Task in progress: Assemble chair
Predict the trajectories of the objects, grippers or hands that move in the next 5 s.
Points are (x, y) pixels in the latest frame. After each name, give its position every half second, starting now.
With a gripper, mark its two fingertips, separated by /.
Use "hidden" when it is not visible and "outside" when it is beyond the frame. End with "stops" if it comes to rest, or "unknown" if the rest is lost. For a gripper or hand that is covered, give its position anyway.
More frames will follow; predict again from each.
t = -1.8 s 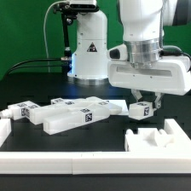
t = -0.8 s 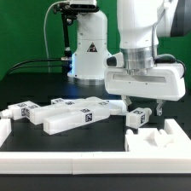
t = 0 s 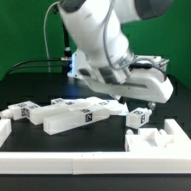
white chair leg: (138, 117) (138, 117) (138, 117) (138, 117) (139, 105) (140, 94) (149, 96) (159, 101) (164, 107) (161, 110) (178, 115)
gripper: (126, 103)/(150, 107) (119, 113)/(142, 116) (124, 114)/(147, 120) (130, 116)/(139, 118) (128, 91)/(140, 91) (131, 93)/(143, 93) (143, 86)/(158, 85) (166, 86)/(183, 84) (155, 95)/(172, 94) (153, 100)/(170, 99) (172, 102)/(187, 102)

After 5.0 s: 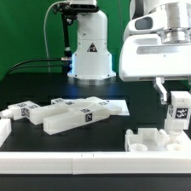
white chair leg: (178, 115) (177, 120) (176, 125) (175, 130) (174, 131) (173, 130) (173, 130) (174, 130) (175, 131) stops
white chair seat: (156, 143) (156, 143) (155, 142) (152, 142) (151, 142) (151, 142) (152, 142) (153, 141) (154, 141) stops
gripper: (172, 102)/(187, 102) (170, 105)/(186, 105) (170, 113)/(186, 112) (167, 120)/(182, 120) (161, 120)/(188, 120) (153, 121)/(189, 119) (166, 125)/(189, 125) (168, 125)/(184, 127) (169, 124)/(178, 129) (163, 122)/outside (159, 125)/outside

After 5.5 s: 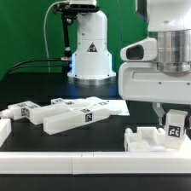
white chair leg: (175, 131) (175, 132) (176, 132) (177, 132) (177, 132) (176, 133) (175, 133) (177, 134) (178, 134) (179, 134) (175, 134)
gripper: (168, 124)/(186, 126) (173, 123)/(181, 128) (170, 123)/(183, 129) (161, 120)/outside (158, 130)/outside (168, 128)/(184, 130) (172, 126)/(178, 131) (168, 124)/(182, 134) (161, 123)/outside (164, 128)/outside (169, 128)/(186, 130)

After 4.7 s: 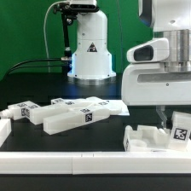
white chair leg: (180, 133) (172, 134) (178, 134) (175, 134) (171, 133) stops
gripper: (171, 128)/outside (167, 128)/(182, 131) (177, 127)/(184, 132) (178, 128)/(179, 133) (177, 120)/(181, 132) (167, 109)/(171, 118) (140, 104)/(145, 112) (132, 101)/(135, 110) (96, 92)/(101, 98) (94, 93)/(99, 99) (67, 94)/(75, 102)

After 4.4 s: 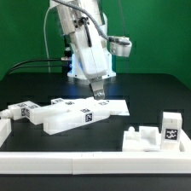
white chair leg: (18, 110) (18, 110) (18, 110) (18, 110) (18, 110) (18, 110) (18, 110) (19, 110) (18, 106) (43, 102) (67, 98)
gripper: (95, 92)/(99, 98) (64, 95)/(72, 102) (70, 95)/(79, 103) (40, 95)/(51, 102) (26, 98)/(38, 105) (12, 102)/(22, 110) (13, 107)/(24, 116) (16, 109)/(21, 113) (17, 103)/(21, 107) (45, 97)/(46, 101) (66, 97)/(61, 102)

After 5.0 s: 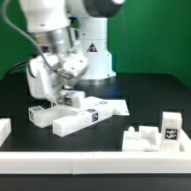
white chair leg: (67, 98) (92, 102) (116, 105) (136, 108) (144, 112) (150, 115) stops
gripper: (66, 97)/(61, 102) (86, 101)/(77, 106) (115, 100)/(106, 105) (138, 104)/(131, 110) (145, 107)/(139, 113) (153, 111)/(148, 117) (159, 100)/(150, 114) (158, 93)/(163, 107) (158, 93)/(176, 104) (154, 96)/(179, 103) (151, 99)/(179, 99)

